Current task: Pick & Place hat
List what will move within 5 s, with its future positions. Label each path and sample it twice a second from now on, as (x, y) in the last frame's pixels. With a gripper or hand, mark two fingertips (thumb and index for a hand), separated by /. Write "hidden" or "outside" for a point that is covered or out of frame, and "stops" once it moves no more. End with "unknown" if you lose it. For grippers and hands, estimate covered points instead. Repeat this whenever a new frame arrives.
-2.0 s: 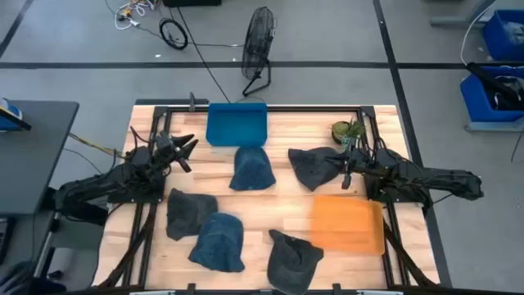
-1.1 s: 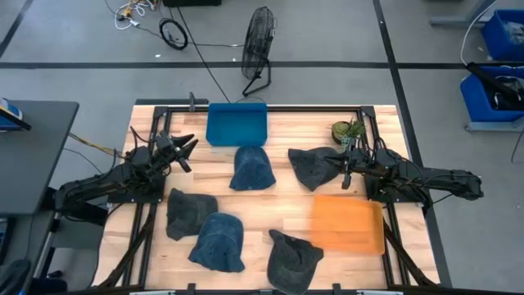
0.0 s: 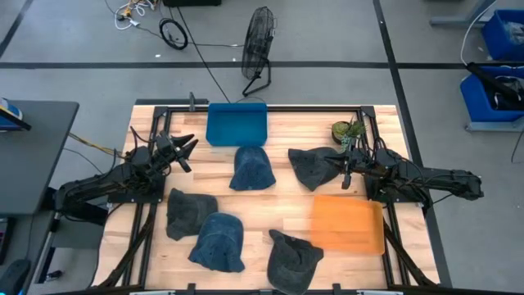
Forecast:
robot's left gripper: (194, 136)/(198, 140) (194, 136)/(198, 140) (194, 136)/(198, 140) (194, 136)/(198, 140) (194, 136)/(198, 140) (194, 135)/(198, 140) (195, 137)/(199, 141) (196, 137)/(199, 142) (195, 135)/(197, 139) (206, 131)/(209, 137) (210, 130)/(214, 135)
robot's right gripper: (324, 159)/(325, 157) (324, 159)/(325, 157) (324, 159)/(325, 157) (324, 159)/(325, 157) (324, 159)/(325, 157) (324, 159)/(325, 157) (324, 158)/(325, 157) (330, 143)/(331, 141) (329, 145)/(331, 140) (321, 142)/(324, 137) (309, 154)/(313, 149)

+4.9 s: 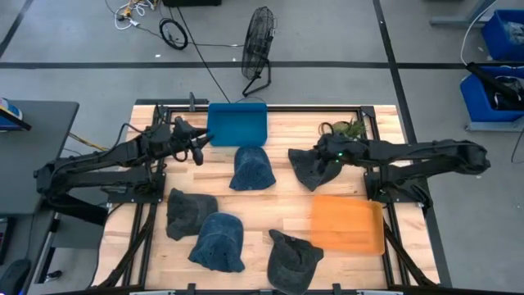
dark gray cap: (314, 167) (314, 167) (313, 164) (306, 161) (335, 192) (354, 220) (356, 220) (351, 214) (351, 218) stops
robot's right gripper: (309, 153)/(313, 148) (312, 159)/(316, 154) (314, 156)/(315, 155) (305, 147)/(305, 147) (341, 182)/(341, 182) (358, 213)/(358, 213) (362, 213)/(362, 213) (352, 203)/(353, 203) (354, 209)/(360, 206) (342, 210)/(350, 206) (308, 218)/(311, 209)

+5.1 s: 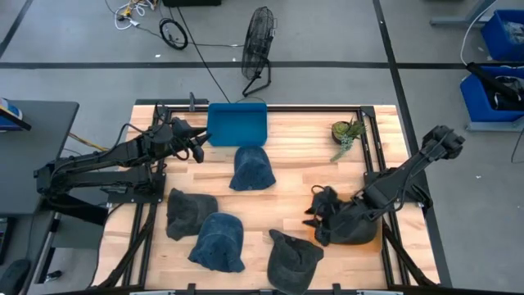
dark gray cap: (292, 262) (292, 262) (292, 262) (290, 263) (287, 258) (295, 237) (316, 223) (326, 214) (334, 216) (338, 213) (343, 210)
robot's right gripper: (302, 223)/(305, 214) (294, 250)/(294, 241) (290, 252)/(290, 243) (291, 261)/(289, 255) (288, 254)/(288, 254) (304, 239)/(304, 239) (324, 227)/(324, 227) (335, 225)/(335, 225) (346, 226)/(346, 226) (342, 217)/(342, 217) (355, 209)/(355, 209)

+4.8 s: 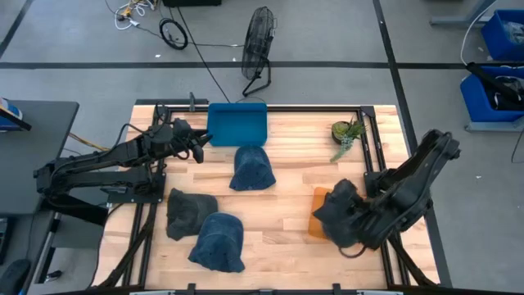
dark gray cap: (339, 210) (350, 210) (355, 210) (349, 211) (346, 209) stops
robot's left gripper: (209, 131)/(212, 135) (209, 131)/(212, 135) (208, 130)/(212, 134) (208, 130)/(212, 134) (207, 131)/(211, 135) (207, 132)/(211, 136) (207, 132)/(211, 136) (214, 142)/(216, 148) (215, 145)/(217, 150) (214, 144)/(215, 151) (206, 162)/(205, 169)
robot's right gripper: (349, 211)/(349, 211) (363, 205)/(363, 205) (371, 205)/(371, 205) (361, 201)/(361, 201) (352, 204)/(352, 204) (342, 212)/(341, 211) (346, 214)/(341, 208) (321, 204)/(319, 195) (288, 173)/(290, 167) (280, 154)/(283, 150) (280, 145)/(283, 142)

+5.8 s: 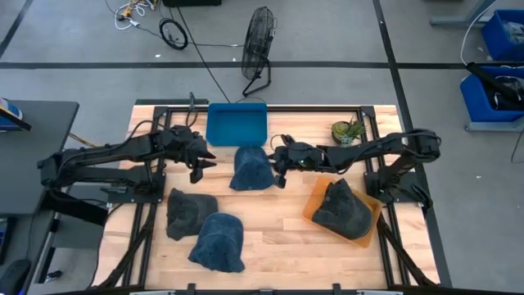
blue denim cap: (252, 170) (252, 170) (252, 170) (252, 170) (250, 158) (243, 125) (233, 113) (236, 129) (238, 132) stops
gloved human hand: outside outside outside outside outside outside (193, 275)/(179, 263) (203, 275)/(199, 266) (201, 281)/(194, 273) outside outside
robot's left gripper: (216, 158)/(217, 164) (233, 155)/(235, 161) (243, 161)/(245, 166) (244, 163)/(246, 167) (248, 159)/(248, 159) (235, 118)/(235, 118) (228, 110)/(228, 110) (233, 124)/(233, 124) (238, 125)/(237, 127) (244, 116)/(243, 122) (236, 143)/(236, 149)
robot's right gripper: (263, 162)/(265, 158) (264, 163)/(267, 154) (267, 165)/(270, 156) (277, 166)/(280, 158) stops

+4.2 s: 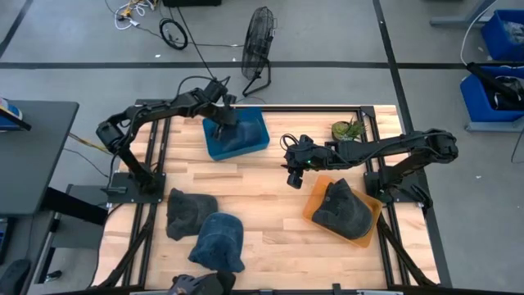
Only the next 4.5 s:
blue denim cap: (219, 243) (219, 243) (219, 243) (219, 243) (220, 246) (220, 248) (218, 250) (215, 252) (225, 218) (232, 157)
robot's left gripper: (239, 123)/(238, 127) (246, 119)/(244, 126) (230, 172)/(229, 178) (221, 222)/(221, 229) (221, 237)/(221, 244) (224, 238)/(224, 245) (218, 243)/(218, 249) (213, 245)/(213, 245) (220, 218)/(219, 218) (233, 149)/(233, 149)

